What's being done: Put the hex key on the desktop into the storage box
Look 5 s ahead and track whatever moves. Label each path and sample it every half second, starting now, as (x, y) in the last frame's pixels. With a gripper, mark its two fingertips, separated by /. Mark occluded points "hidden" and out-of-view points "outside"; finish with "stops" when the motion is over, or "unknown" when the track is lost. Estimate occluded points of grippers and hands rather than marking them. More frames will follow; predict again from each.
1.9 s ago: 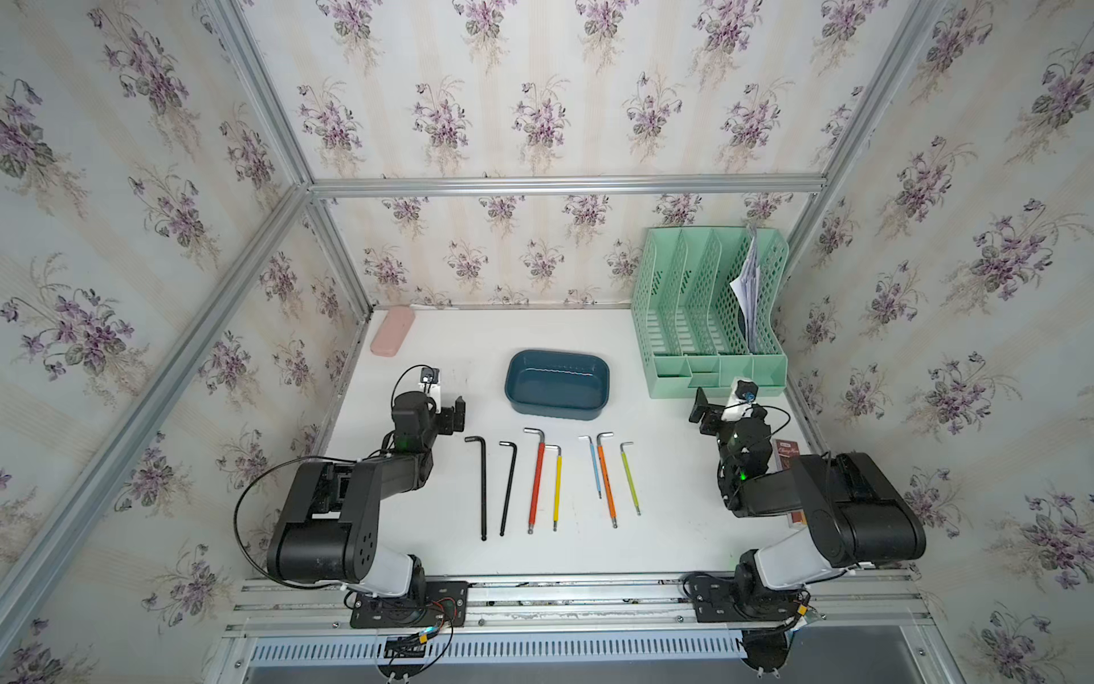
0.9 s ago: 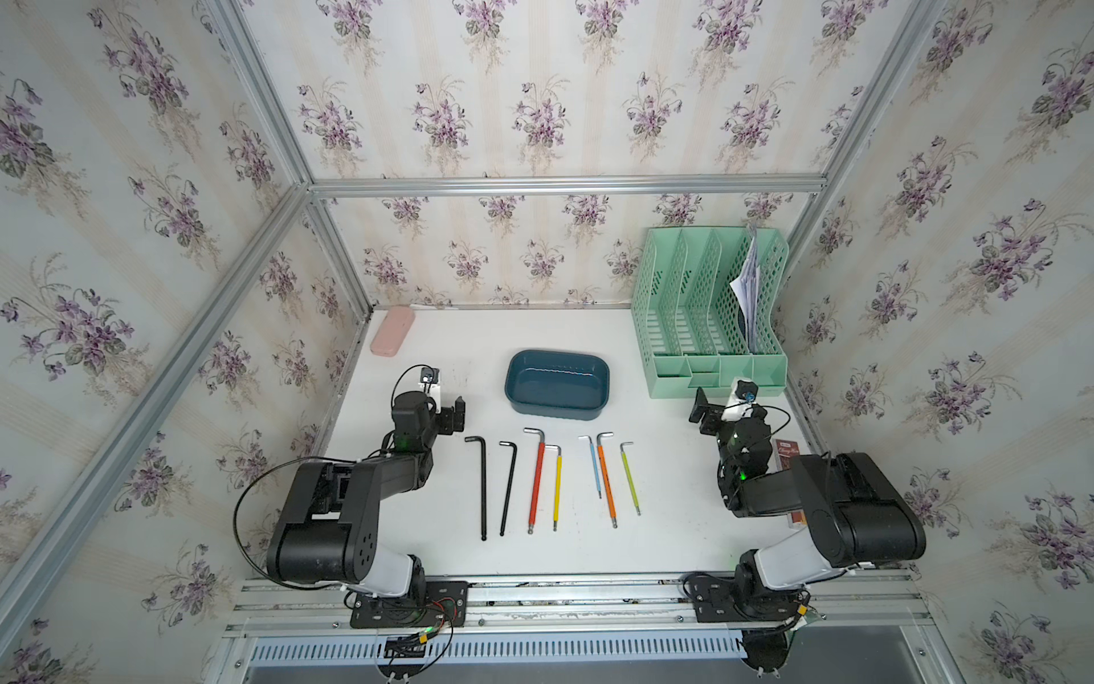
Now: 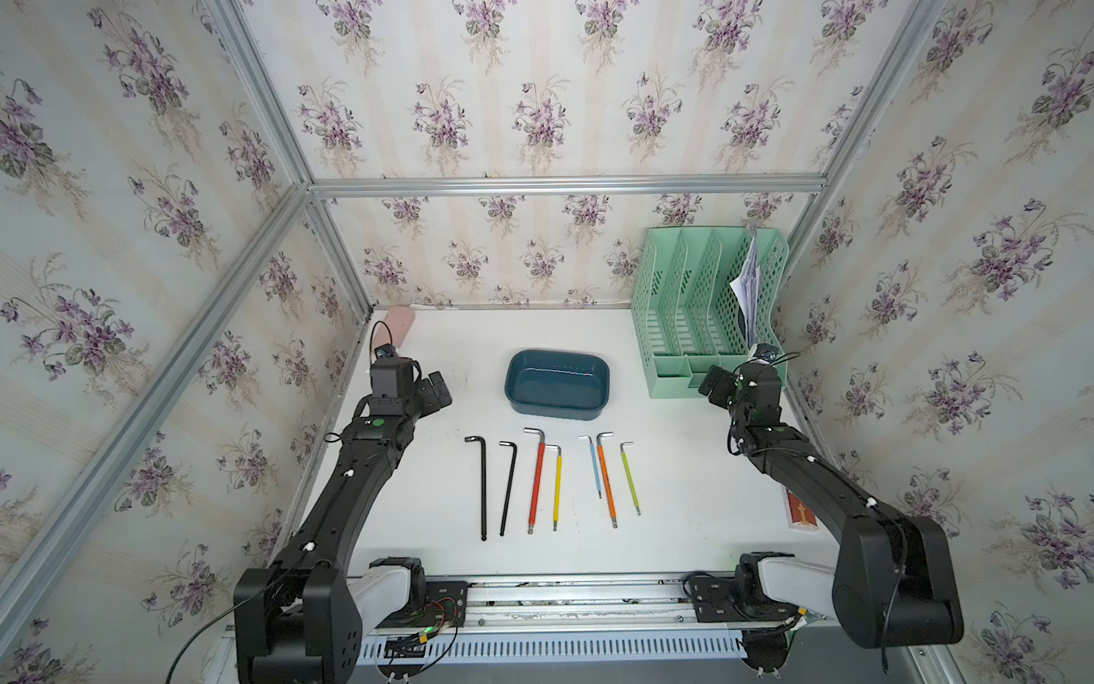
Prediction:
lime green hex key: (631, 477) (631, 477) (631, 477) (631, 477) (631, 477) (631, 477) (633, 479) (635, 479) (635, 466) (630, 442) (626, 409)
robot's left gripper: (400, 400)/(440, 382) (444, 425)/(481, 408) (473, 425)/(509, 412) (464, 425)/(503, 414) (460, 422)/(499, 411) (456, 417)/(496, 406) (461, 408)/(499, 395) (449, 405)/(489, 393) (442, 404)/(484, 393) (448, 399)/(490, 391) (454, 395)/(496, 387)
robot's right gripper: (711, 369)/(751, 384) (692, 403)/(723, 415) (657, 439)/(684, 445) (627, 461)/(651, 461) (621, 475)/(644, 473) (622, 474)/(644, 473) (632, 470)/(638, 470) (632, 470)/(634, 470) (633, 453)/(636, 453) (625, 430)/(627, 430) (621, 397)/(624, 397)

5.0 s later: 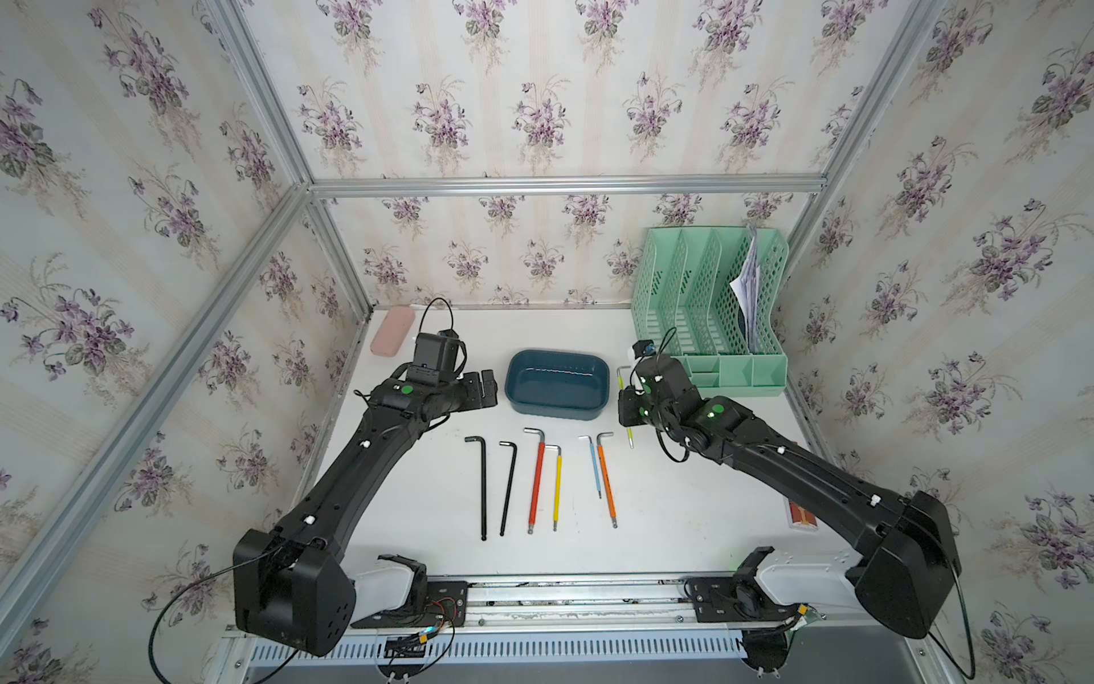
lime green hex key: (626, 407) (609, 386) (594, 379) (583, 374) (567, 366) (560, 371) (559, 380) (559, 388) stops
robot's left gripper: (456, 394)/(496, 386) (459, 394)/(500, 389) (467, 392)/(506, 387) (465, 377)/(505, 372) (459, 372)/(499, 368) (457, 376)/(496, 368) (460, 377)/(497, 369) (461, 372)/(497, 363) (461, 364)/(497, 359) (468, 354)/(505, 351) (471, 395)/(509, 386)
robot's right gripper: (621, 395)/(623, 395) (601, 370)/(603, 369) (586, 371)/(588, 370) (576, 367)/(578, 366) (559, 358)/(560, 356) (551, 365)/(552, 364) (551, 377)/(553, 374) (551, 375)/(565, 364) (575, 385)/(594, 380) (601, 422)/(619, 422) (613, 453)/(630, 452)

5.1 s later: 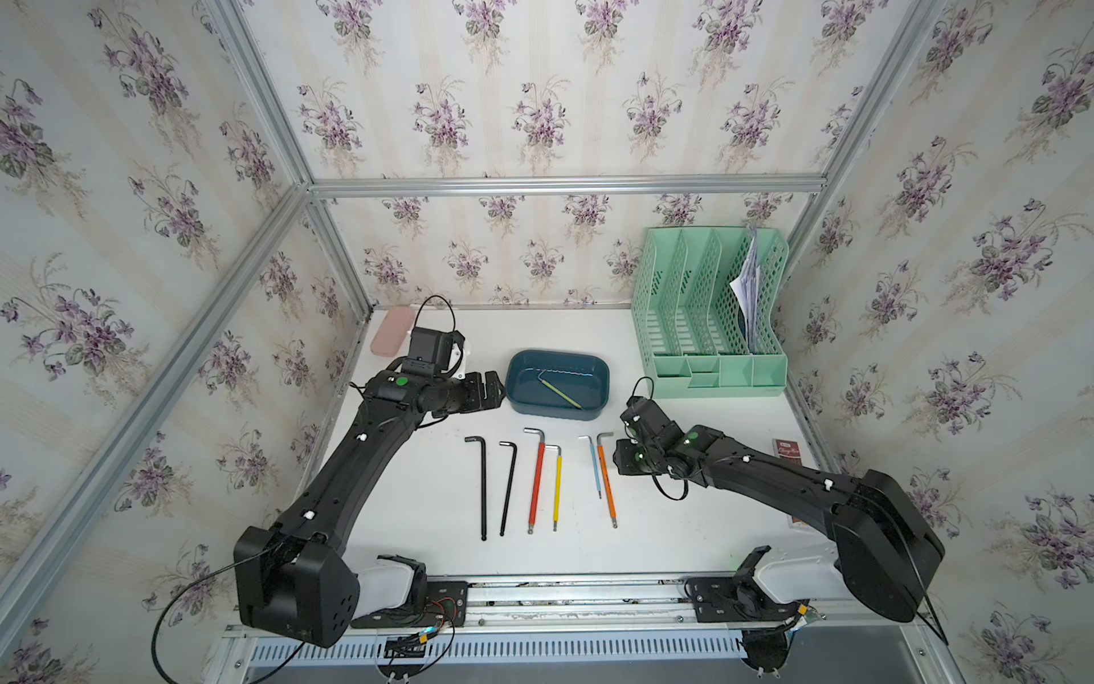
orange hex key: (607, 477) (607, 477) (607, 477) (607, 477) (610, 478) (618, 480) (619, 481) (619, 481) (617, 483) (621, 492) (624, 493)
robot's left gripper: (467, 400)/(506, 391) (458, 428)/(498, 418) (448, 419)/(490, 410) (450, 436)/(491, 427) (456, 435)/(496, 425) (458, 437)/(498, 427) (457, 436)/(497, 427) (462, 433)/(501, 422) (450, 426)/(489, 413) stops

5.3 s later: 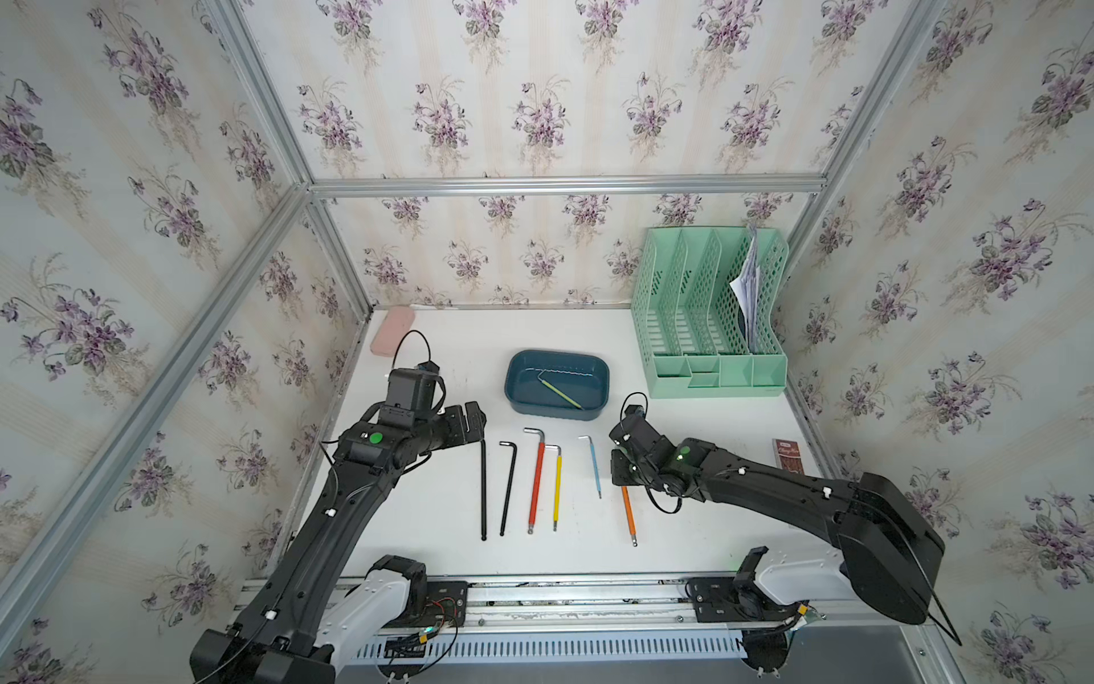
orange hex key: (626, 494) (627, 483) (623, 461) (618, 436) (597, 405) (567, 374) (557, 369) (560, 380) (554, 391) stops
robot's left gripper: (444, 429)/(486, 418) (450, 393)/(492, 386) (452, 364)/(495, 362) (461, 366)/(502, 366) (458, 369)/(497, 367) (439, 369)/(480, 365) (435, 367)/(476, 362) (437, 369)/(477, 362) (449, 369)/(486, 361) (459, 371)/(494, 364) (460, 374)/(496, 368)
robot's right gripper: (617, 464)/(621, 464) (618, 456)/(622, 455) (611, 431)/(615, 431) (607, 410)/(611, 408) (585, 379)/(589, 377) (547, 347)/(550, 345) (540, 359)/(542, 356) (542, 371)/(544, 368) (548, 377)/(559, 365) (572, 384)/(589, 377) (587, 412)/(603, 409)

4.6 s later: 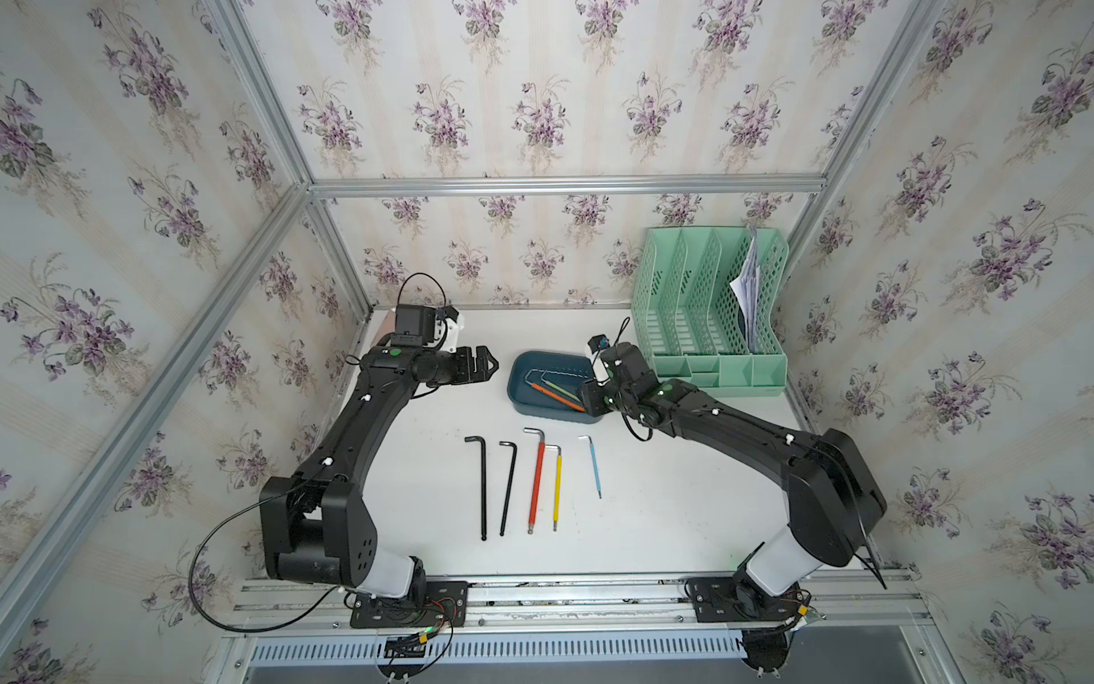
light blue hex key: (595, 465) (595, 465) (595, 465) (595, 465) (595, 465) (595, 465) (595, 465) (595, 465) (595, 465) (593, 464) (587, 443)
robot's left gripper: (462, 371)/(498, 364) (456, 377)/(494, 371) (458, 400)/(495, 392) (461, 397)/(498, 390) (461, 397)/(497, 391) (458, 396)/(496, 390) (455, 397)/(493, 392) (452, 399)/(490, 394) stops
robot's right gripper: (577, 393)/(593, 387) (592, 422)/(608, 419) (598, 445)/(615, 444) (587, 457)/(604, 456) (590, 463)/(607, 461) (593, 471)/(608, 468) (592, 471)/(608, 467) (590, 475)/(606, 471) (593, 477)/(606, 474) (597, 472)/(600, 472) (602, 461)/(605, 460)

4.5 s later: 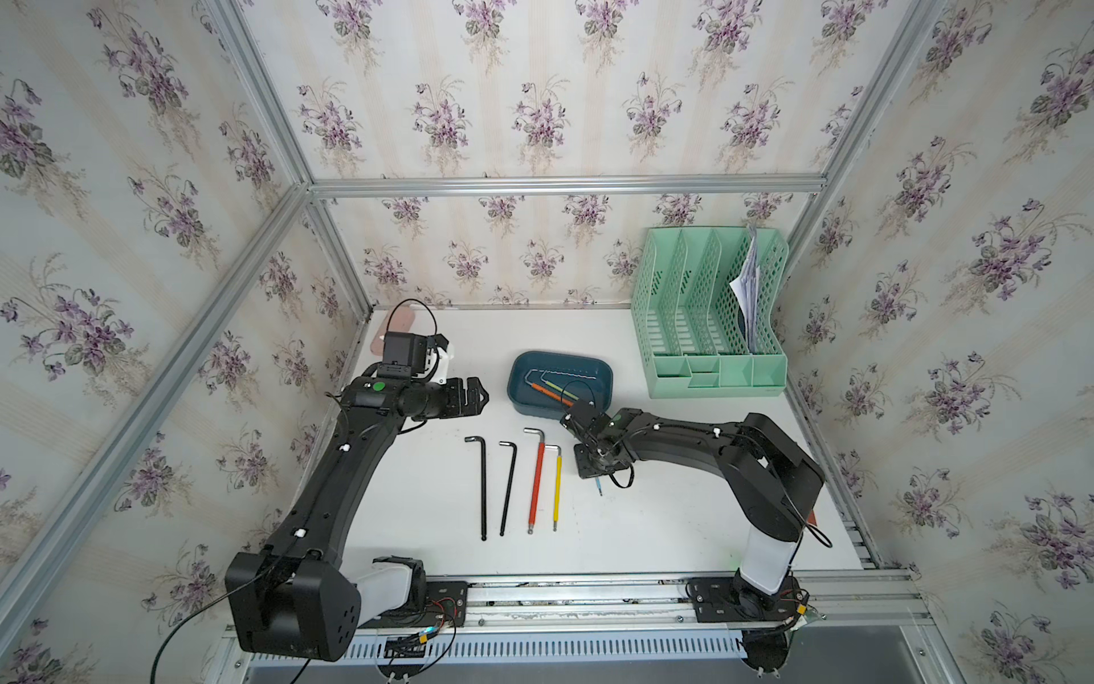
light blue hex key: (593, 463) (587, 441) (580, 419) (569, 387) (558, 390) stops
robot's right gripper: (597, 472)/(600, 472) (602, 458)/(604, 458) (593, 428)/(596, 427) (562, 380)/(564, 379) (558, 382)/(559, 380) (558, 394)/(570, 382) (568, 385)/(586, 376) (582, 443)/(599, 439) (569, 483)/(586, 478) (552, 489)/(570, 484) (572, 491)/(591, 486)

